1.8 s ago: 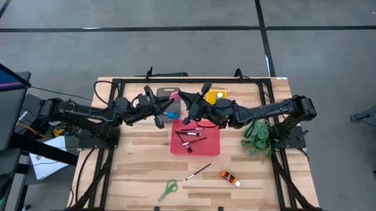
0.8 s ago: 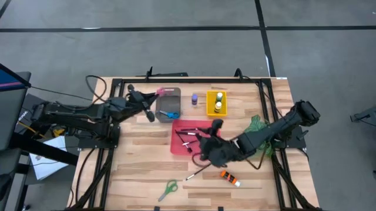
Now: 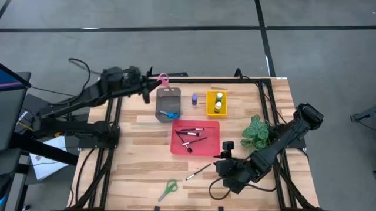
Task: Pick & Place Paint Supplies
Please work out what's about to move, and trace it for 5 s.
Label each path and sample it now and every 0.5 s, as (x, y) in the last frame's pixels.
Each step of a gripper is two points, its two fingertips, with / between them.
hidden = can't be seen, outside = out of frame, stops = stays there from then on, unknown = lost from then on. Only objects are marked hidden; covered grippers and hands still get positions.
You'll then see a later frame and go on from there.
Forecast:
pink scissors: (164, 81) (164, 81) (161, 89) (162, 96) (162, 102) stops
robot's left gripper: (161, 81)/(162, 81) (161, 79)/(161, 79) (157, 90)/(157, 90) (156, 98)/(156, 99) (159, 101)/(159, 101) (160, 101)/(160, 101) (160, 101)/(161, 101) (161, 100)/(161, 101) (161, 99)/(161, 99) stops

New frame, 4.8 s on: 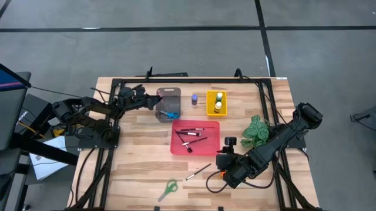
robot's left gripper: (160, 97)/(162, 98) (160, 96)/(163, 99) (161, 96)/(163, 100) (159, 101)/(156, 108) (154, 104)/(150, 113) (142, 135)/(134, 147) (143, 139)/(138, 153) (151, 140)/(147, 154) stops
robot's right gripper: (217, 157)/(217, 152) (217, 157)/(218, 151) (218, 158)/(218, 152) (218, 158)/(218, 152) (219, 158)/(218, 152) (218, 158)/(218, 152) (218, 158)/(219, 153) (228, 166)/(230, 160) (237, 185)/(240, 176) (237, 190)/(239, 181) (236, 186)/(239, 178)

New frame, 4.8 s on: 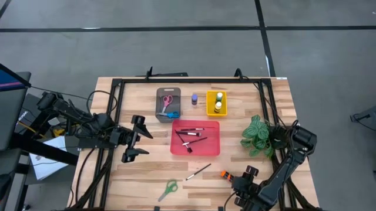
orange paint bottle: (230, 178) (230, 178) (230, 178) (229, 177) (227, 174) (215, 166) (198, 155) (198, 154) (198, 153) (197, 152) (196, 150)
robot's left gripper: (152, 139)/(149, 154) (152, 139)/(149, 153) (152, 139)/(149, 154) (152, 139)/(149, 154) (156, 132)/(153, 147) (157, 129)/(157, 143) (167, 134)/(166, 147) (189, 144)/(187, 157) (188, 142)/(185, 155) (189, 144)/(186, 158) (190, 144)/(187, 158)
robot's right gripper: (236, 185)/(240, 177) (235, 184)/(238, 177) (235, 184)/(238, 177) (237, 183)/(240, 177) (236, 181)/(237, 176) (222, 165)/(223, 160) (202, 153)/(202, 148) (201, 153)/(201, 147) (206, 153)/(206, 148) (203, 151)/(203, 145) (201, 151)/(202, 145)

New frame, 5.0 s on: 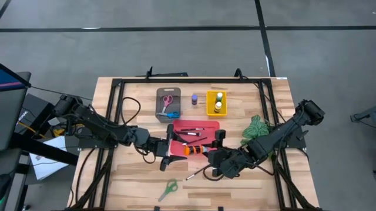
orange paint bottle: (196, 150) (195, 149) (196, 149) (194, 145) (191, 136) (189, 129) (192, 134) (195, 138) (197, 141) stops
robot's left gripper: (190, 144)/(187, 158) (193, 143)/(190, 156) (192, 144)/(190, 157) (192, 146)/(191, 152) (192, 135)/(192, 142) (180, 127)/(180, 133) (182, 127)/(180, 131) (193, 132)/(190, 136) (191, 134)/(188, 139) stops
robot's right gripper: (201, 151)/(202, 145) (201, 151)/(201, 145) (201, 150)/(202, 144) (202, 149)/(203, 143) (203, 144)/(205, 136) (209, 148)/(212, 139) (204, 152)/(207, 144) (204, 154)/(207, 146) (205, 152)/(208, 145) (204, 147)/(207, 140) (204, 146)/(206, 142)

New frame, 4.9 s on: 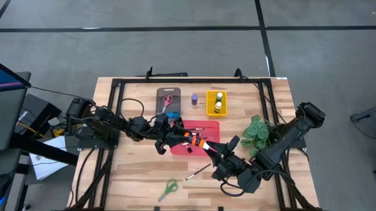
orange paint bottle: (197, 141) (203, 138) (206, 138) (202, 108) (206, 83) (210, 77) hidden (207, 83) (211, 89) stops
robot's left gripper: (191, 134)/(188, 139) (196, 130)/(193, 138) (188, 119)/(188, 128) (170, 123)/(169, 131) (169, 123)/(168, 131) (169, 123)/(168, 131) (168, 123)/(168, 132) (168, 124)/(168, 132) (168, 129)/(167, 137) stops
robot's right gripper: (204, 146)/(206, 142) (210, 146)/(213, 141) (214, 144)/(216, 140) (201, 117)/(203, 113) (209, 83)/(212, 79) (211, 76)/(213, 73) (209, 82)/(212, 79) (207, 86)/(210, 82) (213, 91)/(215, 88) stops

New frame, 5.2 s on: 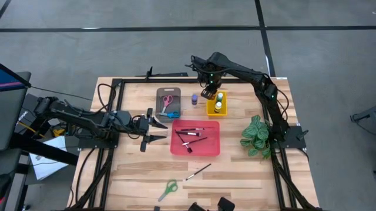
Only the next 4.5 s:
robot's right gripper: (213, 93)/(215, 90) (212, 95)/(214, 92) (212, 93)/(214, 90) (212, 94)/(214, 91) (211, 93)/(214, 88) (209, 89)/(213, 83) (199, 99)/(198, 92) (194, 96)/(193, 90) stops

